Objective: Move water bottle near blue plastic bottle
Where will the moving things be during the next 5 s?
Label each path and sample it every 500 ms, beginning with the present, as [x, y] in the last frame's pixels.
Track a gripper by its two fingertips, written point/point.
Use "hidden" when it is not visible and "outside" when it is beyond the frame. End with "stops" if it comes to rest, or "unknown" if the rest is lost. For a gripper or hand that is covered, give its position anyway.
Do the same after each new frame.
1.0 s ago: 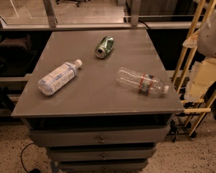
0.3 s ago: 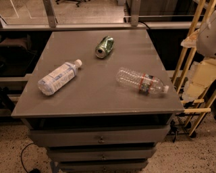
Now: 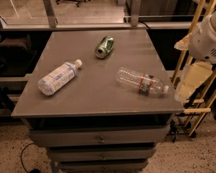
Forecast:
clear water bottle with red-edged label: [141, 81] [141, 81] [141, 81] [141, 80] [141, 79] [140, 77] [139, 73] [137, 70] [134, 69] [116, 72] [97, 80]
robot gripper: [179, 99]/[175, 47] [167, 98]/[165, 51] [154, 97]/[153, 55] [150, 94]/[150, 61] [146, 90]/[147, 67] [143, 86]/[144, 70] [142, 82]/[143, 66] [140, 78]/[142, 62] [137, 77]/[139, 62] [121, 81]/[121, 64] [103, 87]/[102, 71]

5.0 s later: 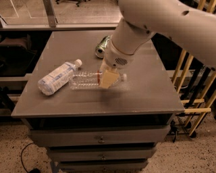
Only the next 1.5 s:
clear water bottle with red-edged label: [97, 80] [88, 83] [79, 85] [73, 87]
robot gripper: [103, 87]/[102, 71] [94, 90]/[94, 73] [86, 93]/[85, 76] [80, 95]/[80, 78]

